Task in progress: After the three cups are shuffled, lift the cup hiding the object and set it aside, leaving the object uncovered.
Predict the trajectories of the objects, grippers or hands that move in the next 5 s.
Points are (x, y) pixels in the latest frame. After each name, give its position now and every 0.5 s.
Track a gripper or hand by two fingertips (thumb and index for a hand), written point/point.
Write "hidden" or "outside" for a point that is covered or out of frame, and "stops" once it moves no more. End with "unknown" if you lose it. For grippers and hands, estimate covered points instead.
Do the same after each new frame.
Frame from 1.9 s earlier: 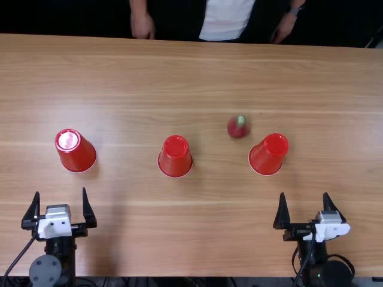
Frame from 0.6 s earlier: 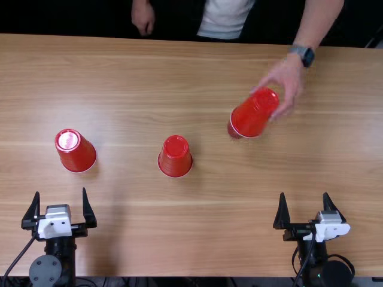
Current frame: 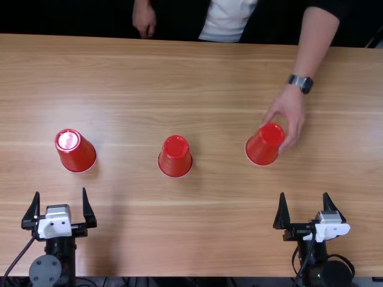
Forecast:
red plastic cup: (264, 144) (274, 158) (274, 158) (225, 149) (183, 151) (182, 156) (181, 157) (189, 141) (249, 135) (279, 157) (280, 158)
red plastic cup: (175, 157) (175, 157) (176, 160) (232, 170) (275, 168) (274, 159) (274, 157) (270, 165) (198, 165) (176, 154) (178, 154)
hand on the left: (151, 35)/(144, 39) (154, 36)/(146, 41) (182, 120)/(182, 135) (241, 139)/(245, 157) (283, 132)/(289, 150) (266, 93)/(274, 106) (194, 88)/(194, 105) (192, 103)/(193, 119) (255, 106)/(261, 121) (287, 126)/(295, 143) (227, 61)/(228, 70)
hand on the right: (262, 126)/(279, 151) (269, 133)/(303, 160) (267, 122)/(284, 150) (226, 106)/(230, 135) (188, 102)/(184, 133) (194, 96)/(188, 124) (251, 91)/(257, 114) (259, 119)/(270, 147) (187, 120)/(191, 156) (162, 107)/(167, 142) (211, 56)/(207, 74)

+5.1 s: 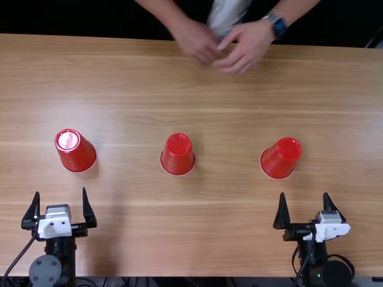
hand on the left: (218, 51)/(218, 60) (172, 44)/(168, 49) (132, 37)/(125, 40) (138, 36)/(131, 39) (144, 35)/(138, 37) (147, 34)/(141, 37) (136, 36)/(130, 39) (138, 38)/(131, 41) (142, 38)/(135, 41) stops
hand on the right: (218, 48)/(213, 65) (234, 39)/(229, 49) (248, 30)/(244, 35) (254, 30)/(251, 34) (260, 30)/(257, 34) (264, 30)/(261, 34) (257, 33)/(254, 36) (255, 35)/(252, 38) (258, 36)/(256, 40) stops
robot's left gripper: (40, 192)/(84, 188) (40, 192)/(84, 188) (41, 192)/(84, 188) (28, 188)/(76, 185) (18, 182)/(71, 182) (16, 169)/(69, 174) (18, 179)/(71, 177) (30, 178)/(80, 175) stops
robot's right gripper: (283, 192)/(324, 192) (283, 192)/(324, 192) (283, 192)/(324, 192) (303, 188)/(352, 188) (309, 175)/(358, 175) (305, 173)/(351, 174) (297, 171)/(342, 170) (289, 154)/(330, 152) (281, 149)/(319, 148) (273, 146)/(309, 145) (269, 146)/(304, 145)

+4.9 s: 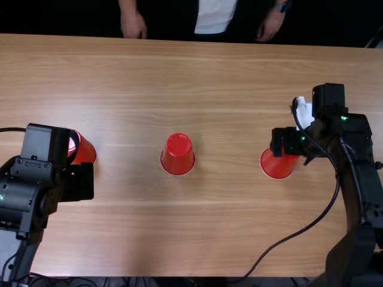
red plastic cup: (280, 158) (276, 158) (274, 156) (277, 141) (296, 139) (319, 156) (323, 181) (319, 183) stops
hand on the left: (145, 38)/(138, 41) (145, 38)/(138, 41) (145, 38)/(138, 41) (145, 38)/(138, 41) (146, 38)/(139, 41) (146, 38)/(139, 41) (147, 39)/(140, 41) (142, 32)/(136, 35) (151, 23)/(145, 28) (163, 19)/(157, 24) (157, 19)/(152, 23)
hand on the right: (258, 36)/(256, 40) (258, 36)/(256, 39) (259, 35)/(256, 39) (259, 35)/(256, 39) (258, 35)/(256, 39) (258, 36)/(256, 39) (258, 36)/(256, 40) (264, 33)/(265, 38) (276, 37)/(279, 41) (289, 39)/(289, 42) (282, 34)/(280, 38)
robot's left gripper: (32, 178)/(81, 175) (32, 178)/(81, 175) (30, 178)/(80, 175) (30, 178)/(80, 175) (30, 178)/(80, 175) (30, 178)/(80, 174) (30, 178)/(80, 175) (30, 178)/(80, 175) (30, 178)/(80, 175) (31, 178)/(80, 175) (31, 188)/(80, 185)
robot's right gripper: (270, 145)/(305, 144) (264, 148)/(294, 147) (267, 149)/(287, 147) (270, 129)/(292, 128) (286, 128)/(310, 130) (315, 142)/(339, 148) (319, 168)/(341, 175) (312, 171)/(336, 178) (314, 165)/(347, 175) (298, 137)/(337, 141) (253, 150)/(291, 143)

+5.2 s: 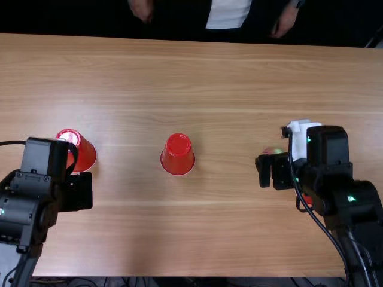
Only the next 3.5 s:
hand on the left: (151, 19)/(147, 23) (145, 18)/(139, 20) (154, 25)/(148, 28) (163, 33)/(158, 36) (167, 34)/(162, 37) stops
hand on the right: (273, 33)/(271, 37) (268, 28)/(267, 32) (275, 29)/(273, 34) (283, 31)/(280, 35) (287, 33)/(285, 36) (284, 35)/(282, 39) (285, 33)/(282, 37) (284, 32)/(281, 36)
robot's left gripper: (31, 187)/(80, 184) (23, 200)/(71, 192) (29, 215)/(74, 205) (34, 220)/(77, 211) (38, 197)/(80, 190) (50, 191)/(93, 191) stops
robot's right gripper: (255, 160)/(295, 153) (264, 192)/(305, 187) (278, 203)/(318, 203) (291, 208)/(333, 208) (294, 191)/(339, 190) (283, 192)/(325, 191) stops

